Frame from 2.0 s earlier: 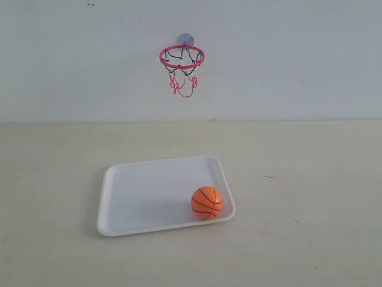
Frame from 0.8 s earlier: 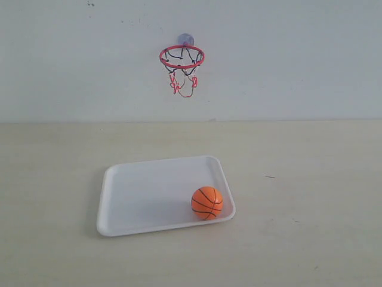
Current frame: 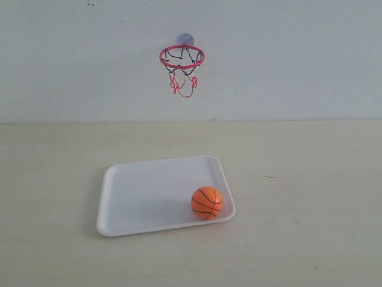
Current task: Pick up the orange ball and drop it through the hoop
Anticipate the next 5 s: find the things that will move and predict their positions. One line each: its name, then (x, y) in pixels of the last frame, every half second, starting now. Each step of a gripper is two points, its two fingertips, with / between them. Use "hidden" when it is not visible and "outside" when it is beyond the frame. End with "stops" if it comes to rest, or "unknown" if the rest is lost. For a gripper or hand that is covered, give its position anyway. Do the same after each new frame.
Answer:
orange toy basketball: (207, 203) (207, 203) (207, 203) (207, 203) (207, 203) (207, 203) (207, 203) (206, 203) (206, 203) (200, 160) (215, 127)
robot's right gripper: outside outside outside (373, 152)/(373, 152) (237, 171)/(247, 168) (196, 186)/(229, 181) (193, 204)/(225, 202) (195, 200)/(220, 200) (195, 199)/(219, 199) (184, 137)/(209, 139) (204, 129)/(227, 122)

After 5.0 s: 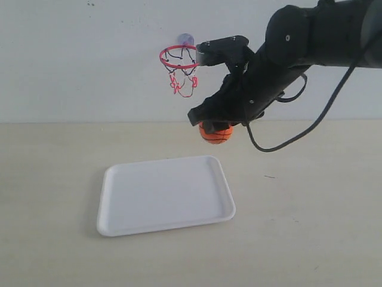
orange toy basketball: (215, 127) (252, 91) (219, 63) (203, 16) (187, 32) (178, 48) (162, 72) (145, 96) (129, 117) (114, 128) (103, 142)
robot's right gripper: (204, 129)/(227, 122) (245, 88)/(265, 90) (215, 65)/(230, 61) (195, 22)/(212, 15) (182, 38)/(197, 34) (179, 46)/(194, 40) (183, 45)/(202, 41) (195, 43)/(197, 43) (201, 33)/(201, 33) (224, 38)/(224, 38) (232, 76)/(232, 76)

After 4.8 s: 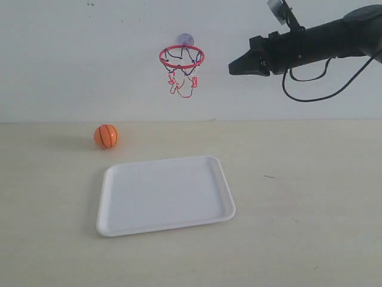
orange toy basketball: (106, 136) (98, 152) (96, 155) (103, 147) (106, 143) (104, 143) (101, 142) (101, 142) (102, 142) stops
robot's right gripper: (230, 70)/(230, 70) (245, 64)/(245, 64) (298, 104)/(298, 104) (334, 183)/(335, 183) outside outside outside outside outside outside outside

